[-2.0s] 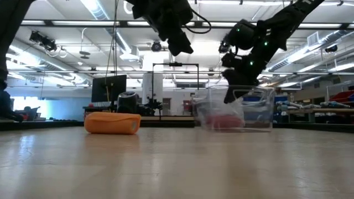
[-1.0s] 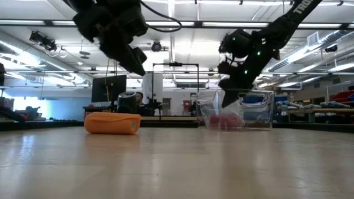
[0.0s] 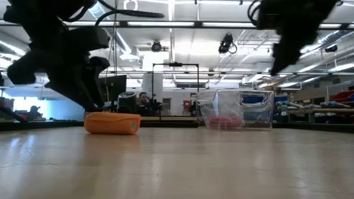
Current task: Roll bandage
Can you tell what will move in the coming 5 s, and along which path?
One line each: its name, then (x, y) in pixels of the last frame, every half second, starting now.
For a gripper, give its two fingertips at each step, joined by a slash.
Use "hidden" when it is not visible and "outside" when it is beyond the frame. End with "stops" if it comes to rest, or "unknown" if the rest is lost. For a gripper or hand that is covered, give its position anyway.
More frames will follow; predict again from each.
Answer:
orange rolled bandage: (112, 123) (112, 123) (112, 123) (112, 123) (112, 123) (112, 123) (112, 123) (112, 123) (112, 123) (122, 111) (106, 117)
empty clear zip bag: hidden hidden hidden hidden hidden (346, 135) (346, 135) (315, 124) (290, 124) (265, 124) (265, 124)
robot's left gripper: (102, 106)/(93, 109) (98, 102)/(89, 99) (108, 103)/(99, 101) (110, 104)/(103, 101) (112, 103)/(106, 101) (110, 106)/(104, 104) (110, 106)/(104, 104) (129, 88)/(126, 83) (167, 73)/(167, 71) (185, 112)/(189, 98) (178, 70)/(178, 51)
robot's right gripper: (275, 69)/(272, 76) outside outside outside outside outside outside outside (327, 137)/(327, 137) (282, 128)/(283, 128) (281, 127)/(281, 127)

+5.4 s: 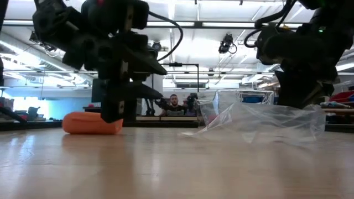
orange rolled bandage: (92, 123) (90, 123) (90, 123) (85, 123) stops
empty clear zip bag: (264, 124) (262, 123) (243, 123) (243, 123) (243, 123) (246, 123) (248, 123) (248, 123) (226, 122) (228, 121) (215, 104)
robot's left gripper: (160, 95)/(164, 73) (158, 135)/(165, 121) (163, 134)/(170, 119) (163, 124)/(171, 111) (165, 140)/(174, 129) (169, 137)/(178, 126) (164, 142)/(173, 132) (168, 138)/(177, 127) (170, 140)/(179, 129) (179, 130)/(179, 130) (184, 97)/(184, 97)
robot's right gripper: (276, 123)/(276, 123) (265, 120)/(266, 120) (244, 114)/(244, 115) (239, 110)/(239, 110) (243, 114)/(243, 114) (229, 120)/(230, 120) (233, 124)/(233, 124) (276, 123)/(276, 124) (254, 129)/(254, 129) (259, 128)/(259, 128) (258, 86)/(259, 90)

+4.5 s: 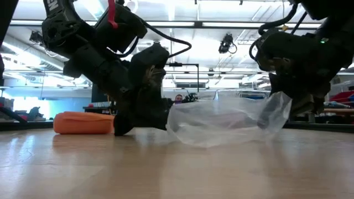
empty clear zip bag: (228, 121) (215, 104) (187, 101) (177, 123) (173, 123) (186, 98) (199, 72) (208, 45) (241, 97) (232, 124) (225, 116)
robot's left gripper: (179, 130)/(179, 130) (184, 97)/(184, 97) (166, 52)/(166, 52) (147, 69)/(147, 69) (145, 70)/(145, 69) (152, 61)/(152, 61) (165, 13)/(165, 12) outside (148, 19)/(144, 11) (150, 25)/(145, 16) (147, 27)/(140, 17)
robot's right gripper: (259, 128)/(259, 128) (258, 86)/(259, 90) (250, 22)/(248, 35) (227, 69)/(230, 78) (218, 135)/(225, 138) (223, 134)/(223, 134) (222, 41)/(222, 41) outside outside (204, 83)/(205, 85) (221, 131)/(220, 132)

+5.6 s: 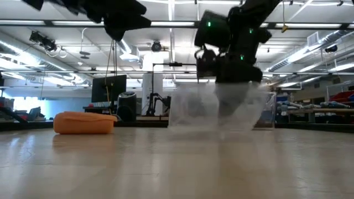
empty clear zip bag: (217, 108) (208, 74) (199, 40) (197, 43) (198, 70) (203, 96) (212, 121) (217, 130) (218, 119) (207, 78) (201, 62)
robot's left gripper: (150, 23)/(145, 11) (132, 18)/outside (147, 15)/outside (150, 16)/outside (156, 15)/(155, 5) (155, 8)/(155, 8) (151, 31)/(151, 31) (151, 33)/(151, 33) (151, 31)/(151, 31) (155, 1)/outside outside
robot's right gripper: (219, 125)/(219, 125) (211, 51)/(211, 51) (204, 11)/(204, 12) (199, 4)/(199, 4) (198, 1)/(198, 2) (203, 5)/(203, 6) (261, 58)/(246, 66) (258, 152)/(247, 146) (240, 134)/(240, 134) (218, 22)/(218, 22) outside

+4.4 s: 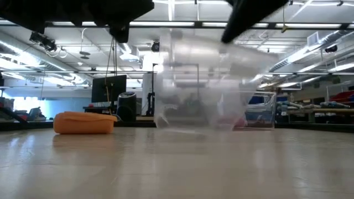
empty clear zip bag: (209, 81) (202, 66) (196, 50) (192, 42) (191, 48) (192, 44) (194, 40) (193, 44) (191, 49) (189, 52) (189, 51)
robot's left gripper: (153, 4)/outside outside outside outside (160, 0)/(160, 0) outside outside (164, 1)/(164, 1) (163, 3)/(163, 3) (161, 8)/(161, 8) (162, 4)/(162, 4)
robot's right gripper: (223, 42)/(223, 42) outside outside outside outside outside outside outside (177, 1)/(177, 1) outside/(178, 1) outside

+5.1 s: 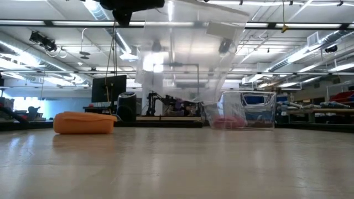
empty clear zip bag: (190, 51) (193, 45) (192, 47) (187, 50) (186, 50) (185, 50) (223, 31) (206, 69) (201, 82) (197, 91) (194, 90)
robot's left gripper: (163, 2)/(163, 2) outside outside outside outside outside outside (169, 28)/(169, 28) (164, 59)/(164, 59) (167, 51)/(167, 51) (173, 52)/(173, 52)
robot's right gripper: outside outside outside (193, 8)/(193, 9) (223, 23)/(223, 24) (242, 27)/(241, 29) outside outside (188, 33)/(188, 33) (195, 51)/(195, 51) (195, 46)/(195, 47)

